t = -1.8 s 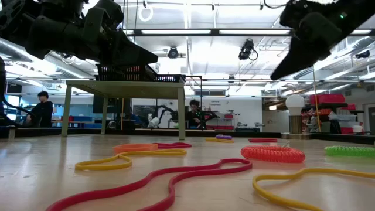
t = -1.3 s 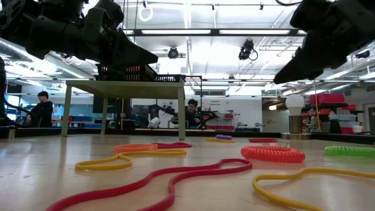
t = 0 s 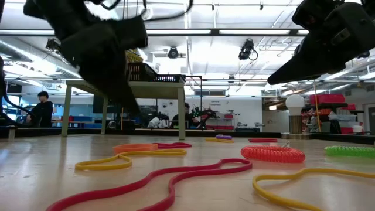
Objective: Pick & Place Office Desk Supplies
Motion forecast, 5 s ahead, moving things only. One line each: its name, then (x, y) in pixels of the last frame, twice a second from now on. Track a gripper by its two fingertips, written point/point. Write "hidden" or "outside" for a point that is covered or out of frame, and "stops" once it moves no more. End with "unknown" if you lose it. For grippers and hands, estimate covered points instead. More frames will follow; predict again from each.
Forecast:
orange spiral hair tie: (135, 148) (135, 148) (142, 126) (168, 14) (162, 66) (162, 73) hidden hidden hidden hidden hidden
red spiral hair tie: (272, 154) (272, 154) (272, 154) (272, 154) (272, 154) (272, 154) (272, 154) (272, 154) (272, 154) (247, 128) (225, 100)
robot's left gripper: (139, 113)/(138, 113) (137, 145)/(136, 147) (144, 132)/(144, 132) (170, 12)/(170, 12) (164, 59)/(164, 59) (160, 65)/(163, 66) (159, 58)/(161, 59) (155, 16)/(155, 16) (136, 28)/(136, 28) (136, 49)/(136, 48) (157, 74)/(158, 64)
robot's right gripper: (269, 80)/(269, 80) (269, 80)/(269, 80) (270, 80)/(269, 80) (273, 87)/(273, 87) (269, 81)/(269, 81) (268, 79)/(268, 79) (266, 79)/(266, 80) (279, 94)/(279, 94) (263, 133)/(258, 133) (251, 151)/(249, 150) (208, 79)/(208, 79)

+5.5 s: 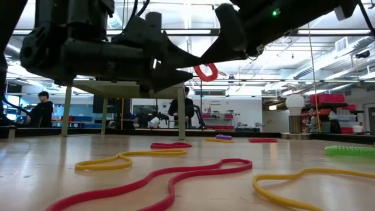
red spiral hair tie: (205, 69) (200, 62) (155, 29) (122, 10) hidden hidden hidden hidden hidden hidden hidden
robot's left gripper: (192, 75)/(200, 61) (193, 60)/(193, 59) (143, 11)/(143, 11) (117, 6)/(118, 6) (117, 54)/(118, 54) (113, 68)/(115, 68) (104, 65)/(111, 65) (114, 39)/(115, 37) (125, 33)/(125, 33) (117, 43)/(117, 43) (115, 46)/(115, 46)
robot's right gripper: (201, 60)/(202, 60) (200, 50)/(202, 51) (203, 56)/(208, 56) (204, 61)/(204, 61) (202, 63)/(203, 63) (202, 63)/(203, 63) (202, 63)/(202, 63) (216, 71)/(217, 71) (249, 116)/(250, 115) (268, 141)/(274, 140) (267, 142)/(268, 142)

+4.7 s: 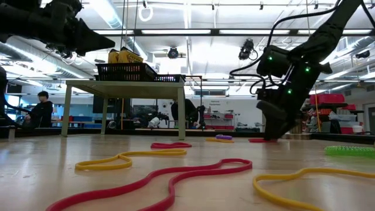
red rubber band: (263, 140) (261, 139) (212, 60) (179, 66) (178, 74) hidden hidden hidden hidden hidden hidden
yellow rubber band: (322, 189) (322, 189) (322, 189) (322, 189) (322, 189) (322, 189) (322, 189) (322, 189) (322, 189) (322, 189) (316, 175)
robot's right gripper: (266, 143)/(272, 142) (266, 138)/(266, 138) (218, 59)/(219, 59) (185, 59)/(185, 59) (174, 66)/(177, 67) (179, 51)/(186, 52) (205, 53)/(205, 53) (279, 69)/(278, 70) (299, 125)/(284, 123) (285, 183)/(256, 170) (270, 137)/(268, 136)

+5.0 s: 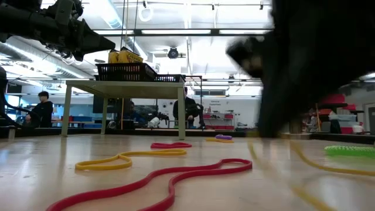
yellow rubber band: (316, 175) (199, 49) (168, 42) (168, 59) (170, 62) (169, 62) (166, 69) hidden hidden hidden hidden
robot's right gripper: (270, 137)/(268, 136) (213, 3)/(213, 3) (175, 15)/(175, 15) (171, 36)/(171, 36) (170, 51)/(171, 51) (170, 48)/(170, 48) (167, 59)/(167, 59) (169, 57)/(178, 59) (193, 47)/(193, 47) (222, 57)/(222, 57) (279, 80)/(279, 80)

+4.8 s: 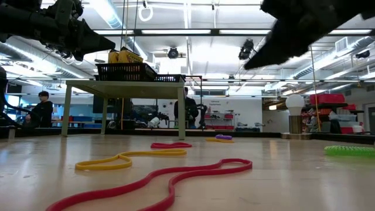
green spiral hair tie: (351, 151) (351, 151) (351, 151) (350, 152) (348, 152) (349, 152) (354, 152) (333, 141) (274, 113) (218, 85) (205, 86)
robot's left gripper: (115, 46)/(115, 46) (115, 46)/(115, 46) (115, 46)/(115, 46) (115, 46)/(115, 45) (115, 46)/(115, 45) (115, 46)/(115, 45) (115, 45)/(115, 45) (120, 47)/(120, 46) (132, 73)/(132, 71) (159, 84)/(161, 73) (195, 86)/(202, 72)
robot's right gripper: (243, 64)/(243, 65) (336, 86)/(333, 87) (343, 120)/(333, 120) (357, 149)/(343, 145) (347, 148)/(339, 146) (351, 146)/(340, 143) (359, 159)/(344, 154) (357, 160)/(345, 156) (278, 114)/(277, 114) (219, 87)/(219, 87) (211, 87)/(212, 87)

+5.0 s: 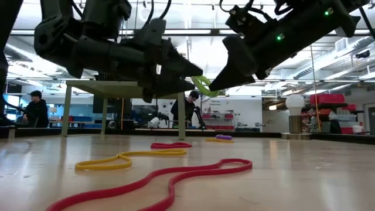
green spiral hair tie: (205, 86) (192, 66) (179, 47) (145, 18) hidden hidden hidden hidden hidden hidden hidden
robot's left gripper: (195, 86)/(202, 72) (197, 85)/(198, 84) (177, 48)/(177, 48) (143, 17)/(144, 16) (123, 58)/(124, 58) (111, 71)/(115, 71) (105, 50)/(111, 50) (107, 43)/(107, 42) (116, 48)/(116, 48) stops
robot's right gripper: (211, 87)/(212, 87) (209, 82)/(209, 82) (208, 82)/(214, 82) (211, 87)/(212, 87) (211, 88)/(211, 88) (211, 89)/(211, 89) (213, 93)/(214, 93) (213, 99)/(213, 99) (191, 108)/(192, 109) (175, 144)/(174, 143) (176, 145)/(176, 144)

